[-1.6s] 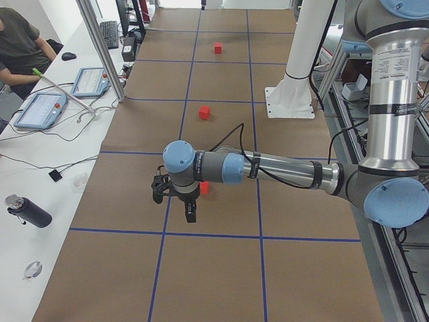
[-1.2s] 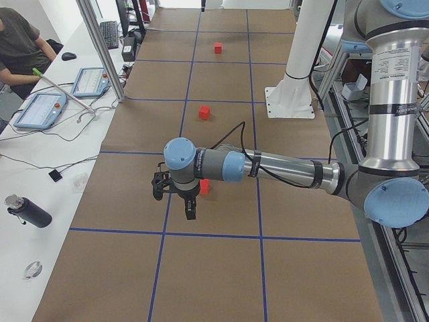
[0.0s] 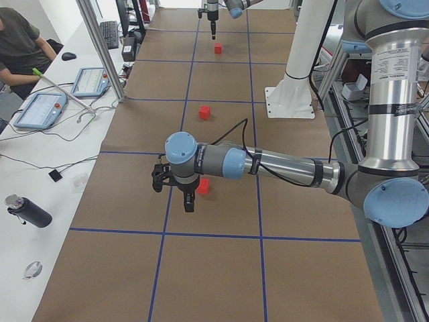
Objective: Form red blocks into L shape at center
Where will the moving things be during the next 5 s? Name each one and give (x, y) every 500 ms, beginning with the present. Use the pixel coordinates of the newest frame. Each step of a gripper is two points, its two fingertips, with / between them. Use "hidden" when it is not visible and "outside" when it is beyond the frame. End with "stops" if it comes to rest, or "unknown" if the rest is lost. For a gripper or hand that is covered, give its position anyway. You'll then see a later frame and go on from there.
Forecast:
red cube: (218, 48) (218, 48) (218, 48) (217, 51) (213, 60) (210, 69) (211, 80) (214, 92) (215, 97) stops
robot's left gripper: (191, 208)/(192, 185) (191, 208)/(192, 185) (191, 208)/(191, 185) (191, 207)/(192, 185) (191, 199)/(191, 177) (190, 195)/(191, 173) stops
robot's right gripper: (214, 40)/(214, 36) (218, 46)/(217, 41) (219, 50)/(219, 44) (221, 50)/(220, 46) (214, 52)/(213, 48) (211, 71)/(211, 67) (213, 90)/(214, 85) (216, 97)/(217, 92) (217, 99)/(218, 93) stops

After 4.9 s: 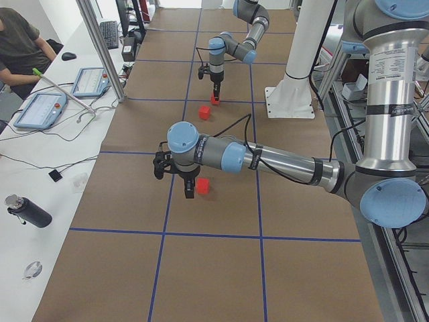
robot's left gripper: (191, 194)/(191, 171) (191, 193)/(191, 171) (191, 193)/(191, 171) (190, 181)/(192, 160) (195, 143)/(198, 125) (202, 116)/(205, 102) (203, 110)/(209, 97) (200, 111)/(207, 101) (198, 113)/(205, 103) (200, 116)/(206, 106) (198, 113)/(201, 107)
robot's right gripper: (217, 101)/(218, 96) (217, 101)/(218, 96) (217, 101)/(218, 94) (214, 95)/(216, 87) (207, 69)/(210, 63) (205, 54)/(207, 48) stops

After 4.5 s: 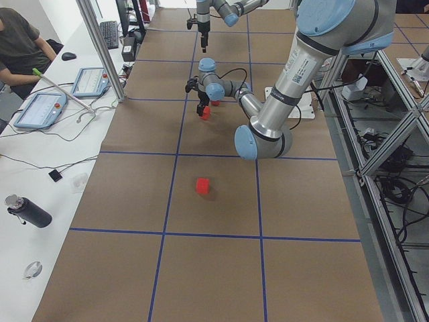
red cube: (204, 113) (200, 107) (197, 101) (199, 100) (202, 99) (204, 98) (204, 98) (205, 98) stops
robot's left gripper: (200, 116)/(206, 106) (198, 113)/(201, 107) (195, 104)/(196, 97) (199, 100)/(200, 94) (202, 99)/(202, 94) (202, 100)/(202, 94) (202, 100)/(203, 95) stops

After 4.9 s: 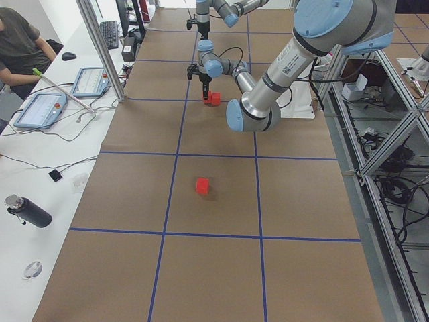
robot's left gripper: (206, 100)/(206, 94) (206, 101)/(207, 95) (208, 104)/(209, 98) (210, 103)/(210, 97) (210, 102)/(210, 97) (211, 102)/(211, 97) (212, 103)/(212, 97) (211, 101)/(212, 91) (208, 97)/(210, 87) (198, 129)/(204, 117) (192, 165)/(198, 151)

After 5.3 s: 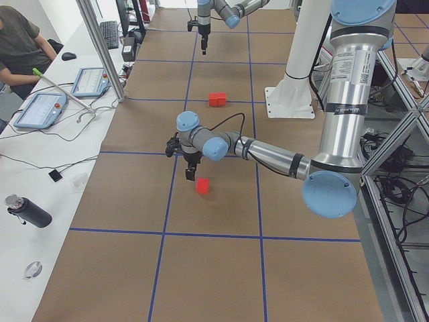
red cube: (202, 186) (202, 186) (202, 186) (202, 182) (202, 167) (203, 144) (206, 113) (209, 106) (210, 102) (210, 104) (210, 105)
robot's left gripper: (193, 180)/(198, 165) (195, 191)/(199, 174) (196, 192)/(199, 175) (200, 192)/(202, 176) (202, 187)/(204, 177) (200, 146)/(202, 138) (206, 112)/(206, 105) (208, 105)/(209, 99) (213, 103)/(210, 98) (215, 107)/(207, 105) (215, 107)/(206, 107)
robot's right gripper: (205, 56)/(206, 49) (205, 57)/(206, 50) (205, 57)/(206, 51) (206, 58)/(207, 51) (206, 58)/(207, 51) (203, 54)/(205, 47) (201, 45)/(202, 39) stops

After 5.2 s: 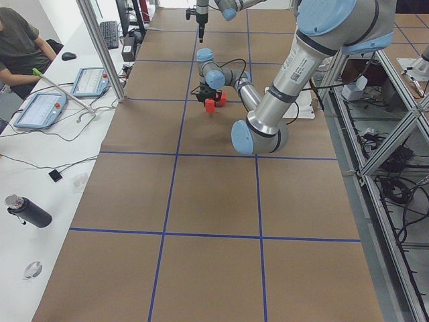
robot's left gripper: (215, 106)/(206, 106) (217, 106)/(208, 106) (218, 104)/(210, 105) (218, 103)/(209, 104) (218, 103)/(209, 104) (218, 103)/(209, 104) (219, 103)/(210, 104) (219, 102)/(211, 103) (220, 102)/(211, 103) (222, 101)/(208, 102) (223, 99)/(209, 99)

